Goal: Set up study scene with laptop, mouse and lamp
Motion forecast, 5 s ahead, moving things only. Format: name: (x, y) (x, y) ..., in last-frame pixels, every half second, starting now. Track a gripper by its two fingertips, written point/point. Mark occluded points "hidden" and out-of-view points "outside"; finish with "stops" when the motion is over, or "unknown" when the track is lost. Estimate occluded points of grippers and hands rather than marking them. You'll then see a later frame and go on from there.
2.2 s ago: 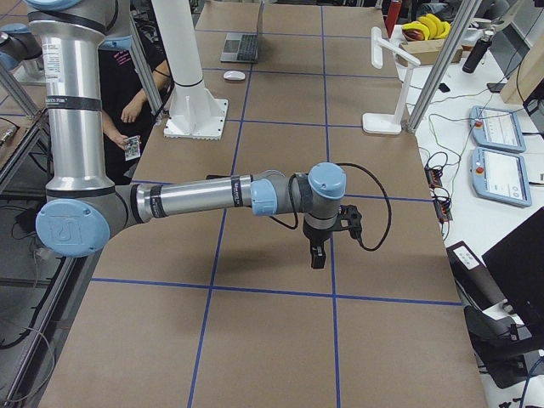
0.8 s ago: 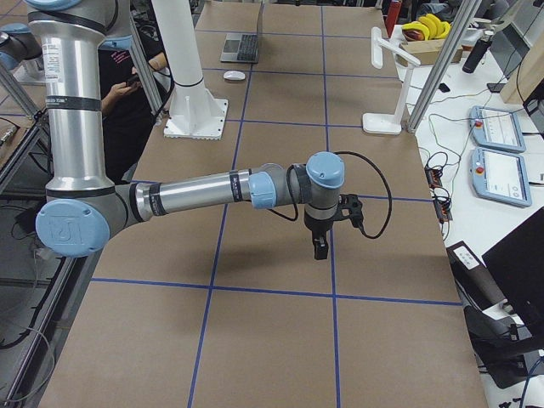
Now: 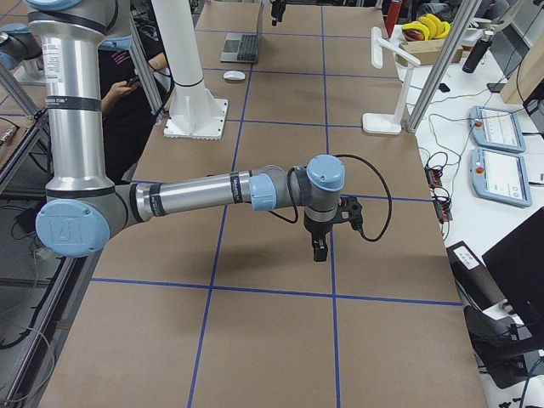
robot's left gripper: (278, 21)/(273, 25) (275, 25)/(265, 27) (272, 26)/(261, 28) (264, 27)/(253, 27) (263, 28)/(251, 27) (261, 30)/(249, 28) (259, 30)/(246, 29) (259, 31)/(245, 29) (258, 30)/(244, 28) (259, 31)/(246, 28) (261, 29)/(249, 26)

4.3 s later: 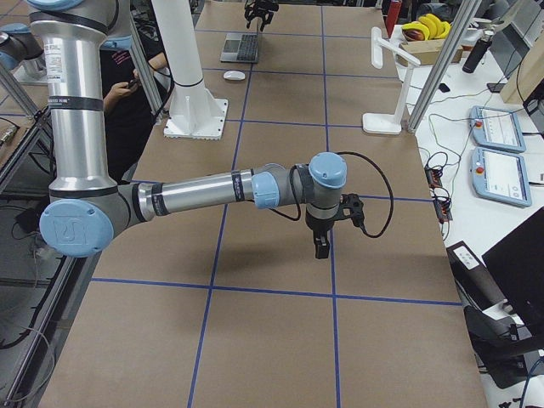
grey laptop: (245, 43) (245, 43) (245, 43) (245, 43) (246, 43) (247, 44) (257, 48) (274, 54) (286, 60) (299, 66) (304, 74)
robot's left gripper: (259, 31)/(246, 28) (260, 30)/(248, 27) (262, 28)/(251, 26) (261, 28)/(255, 26) (259, 28)/(257, 27) (261, 26)/(260, 26) (268, 20)/(267, 20) (284, 26)/(284, 26) (301, 29)/(300, 29) (312, 37)/(310, 37) (316, 47)/(315, 47)

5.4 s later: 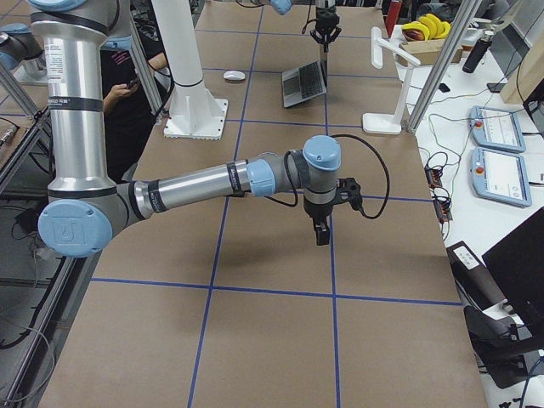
grey laptop: (309, 81) (313, 85) (317, 89) (320, 92) stops
robot's left gripper: (324, 51)/(323, 51) (329, 64)/(328, 64) (334, 64)/(333, 65) (339, 69)/(338, 70) (338, 73)/(337, 73) (338, 73)/(337, 73) (340, 72)/(333, 73) (342, 64)/(327, 68) (331, 55)/(315, 59) (316, 38)/(302, 46) (312, 24)/(302, 32)
robot's right gripper: (314, 218)/(321, 243) (305, 212)/(308, 239) (304, 210)/(306, 237) (303, 212)/(305, 238) (304, 212)/(305, 238) (304, 211)/(305, 237) (304, 210)/(306, 237) (303, 209)/(305, 236) (285, 198)/(286, 224) (268, 169)/(267, 191) (257, 161)/(255, 180)

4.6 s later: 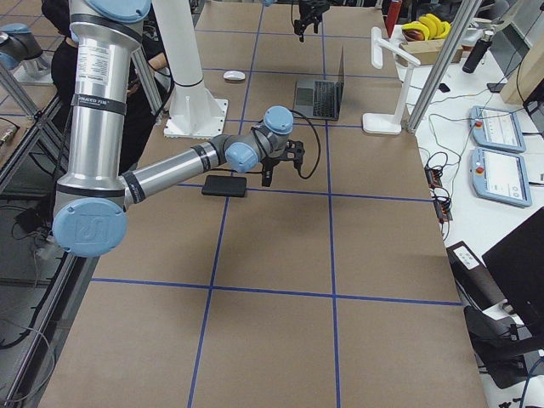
black mouse pad: (224, 186) (224, 186) (224, 186) (224, 186) (224, 186) (224, 186) (224, 186) (224, 186) (231, 183) (241, 179) (250, 174)
robot's left gripper: (314, 35)/(300, 43) (312, 23)/(302, 31) stops
robot's right gripper: (267, 165)/(265, 186) (253, 163)/(251, 183) (241, 172)/(239, 191) (230, 176)/(229, 193) (225, 181)/(224, 196) (223, 185)/(223, 197) (223, 189)/(222, 197) (222, 191)/(222, 197) (222, 193)/(221, 194) (226, 189)/(226, 189) (245, 171)/(245, 171)

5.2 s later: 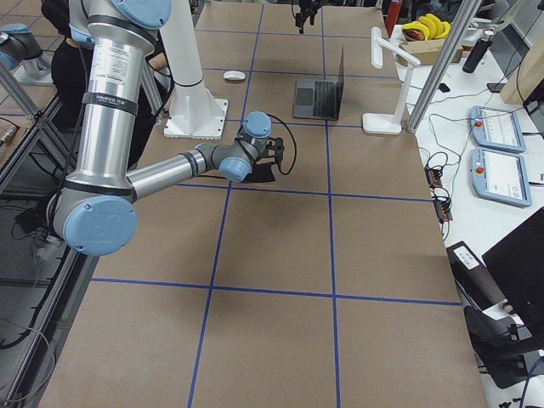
black mouse pad: (253, 173) (283, 154) (312, 136) (326, 127) (326, 131) (324, 142) stops
robot's left gripper: (310, 25)/(300, 33) (309, 25)/(300, 34) (309, 26)/(300, 34) (309, 26)/(300, 35) (309, 26)/(301, 35) (305, 25)/(300, 34) (279, 40)/(276, 48) (255, 55)/(253, 64) (243, 61)/(241, 71) (238, 66)/(236, 76) (236, 69)/(233, 78)
robot's right gripper: (254, 162)/(254, 163) (289, 134)/(289, 135) (315, 120)/(315, 121) (326, 114)/(326, 115) (325, 114)/(326, 117) (329, 106)/(334, 121) (325, 111)/(333, 129) (323, 109)/(331, 127) (321, 109)/(329, 127) (319, 110)/(328, 128) (317, 111)/(325, 129)

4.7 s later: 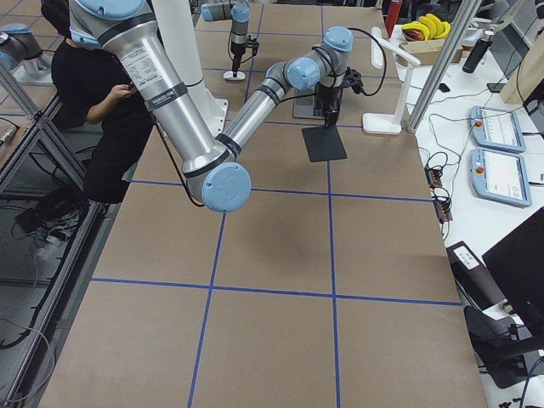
white computer mouse: (235, 76) (235, 76) (235, 76) (235, 76) (235, 76) (236, 75) (241, 72) (244, 70) hidden hidden hidden
robot's left gripper: (237, 67)/(234, 77) (236, 70)/(233, 78) (236, 71)/(234, 79) (236, 72)/(234, 79) (236, 73)/(234, 79) (236, 73)/(234, 79) (235, 72)/(233, 77) (247, 68)/(245, 73) (268, 73)/(266, 78) (291, 74)/(289, 80) (307, 88)/(306, 94)
robot's right gripper: (318, 111)/(326, 128) (316, 111)/(324, 129) (315, 111)/(324, 129) (315, 112)/(323, 129) (314, 112)/(322, 129) (314, 112)/(322, 129) (314, 113)/(322, 130) (314, 115)/(322, 132) (314, 117)/(322, 135) (315, 121)/(323, 139) (317, 126)/(324, 144)

